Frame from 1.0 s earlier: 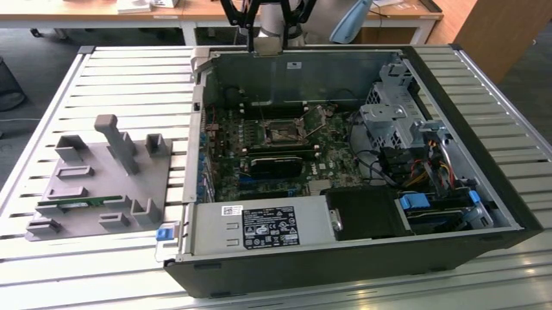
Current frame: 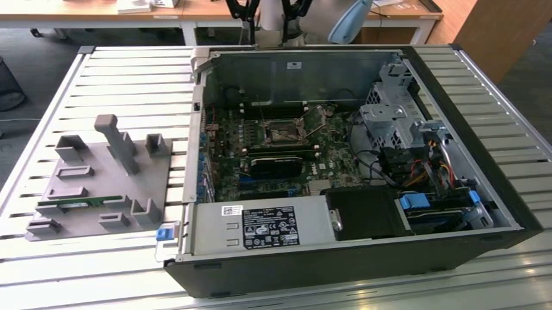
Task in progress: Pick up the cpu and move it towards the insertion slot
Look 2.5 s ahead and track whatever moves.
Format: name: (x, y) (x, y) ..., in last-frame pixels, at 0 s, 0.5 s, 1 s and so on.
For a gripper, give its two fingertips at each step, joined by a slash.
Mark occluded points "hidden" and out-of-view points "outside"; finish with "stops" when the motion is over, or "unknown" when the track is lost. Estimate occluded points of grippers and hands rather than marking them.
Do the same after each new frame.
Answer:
silver CPU chip: (268, 39) (272, 39) (276, 39) (280, 40) (285, 40) (289, 40)
gripper: (282, 39)/(255, 40) (287, 39)/(260, 40) (291, 39)/(264, 40) (296, 39)/(269, 40) (301, 40)/(274, 40) (303, 40)/(277, 40)

